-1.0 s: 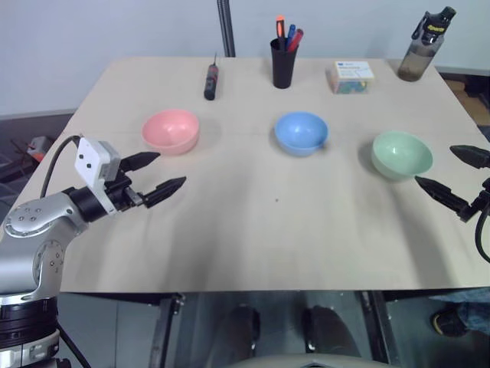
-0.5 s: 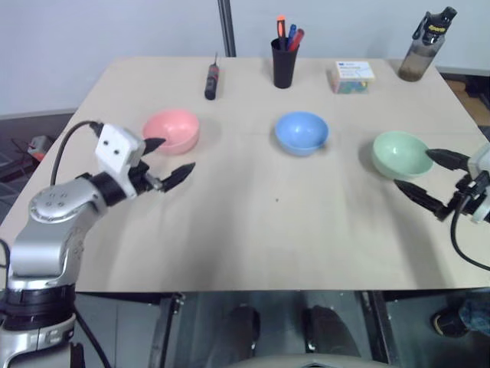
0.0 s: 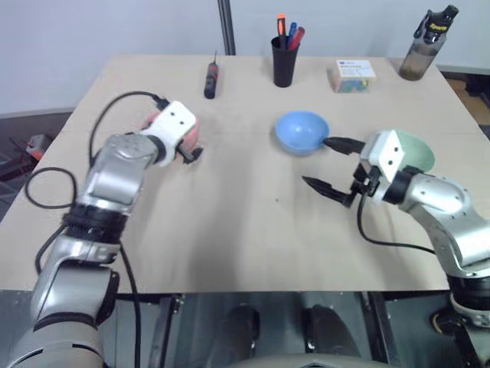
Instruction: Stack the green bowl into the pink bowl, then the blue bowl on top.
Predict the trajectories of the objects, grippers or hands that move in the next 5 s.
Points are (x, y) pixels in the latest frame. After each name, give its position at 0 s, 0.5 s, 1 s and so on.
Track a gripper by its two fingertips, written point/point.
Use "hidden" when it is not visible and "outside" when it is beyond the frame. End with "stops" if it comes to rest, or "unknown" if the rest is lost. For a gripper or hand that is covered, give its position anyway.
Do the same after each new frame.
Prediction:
pink bowl: (171, 132) (170, 129) (259, 161) (266, 181) (266, 181) (266, 181) (266, 181) (262, 181) (256, 182) stops
green bowl: (403, 155) (403, 155) (403, 155) (403, 155) (403, 155) (361, 148) (284, 155) (261, 180) (256, 181) stops
blue bowl: (301, 132) (301, 132) (301, 132) (301, 132) (301, 132) (301, 132) (301, 132) (296, 132) (292, 128) (293, 113) (284, 98)
left gripper: (173, 132)/(202, 149) (182, 134)/(198, 146) (263, 181)/(269, 189) (277, 184)/(279, 223) (246, 160)/(257, 197) (228, 157)/(242, 194) (211, 159)/(227, 193) (212, 162)/(229, 196) (214, 165)/(232, 198) (209, 165)/(229, 197) (208, 163)/(230, 193)
right gripper: (322, 141)/(302, 177) (324, 145)/(302, 179) (351, 149)/(326, 181) (367, 154)/(340, 182) (383, 154)/(360, 172) (341, 159)/(334, 166) (277, 157)/(268, 177) (283, 145)/(274, 181) (302, 133)/(296, 155) (290, 134)/(287, 141) (282, 125)/(279, 133)

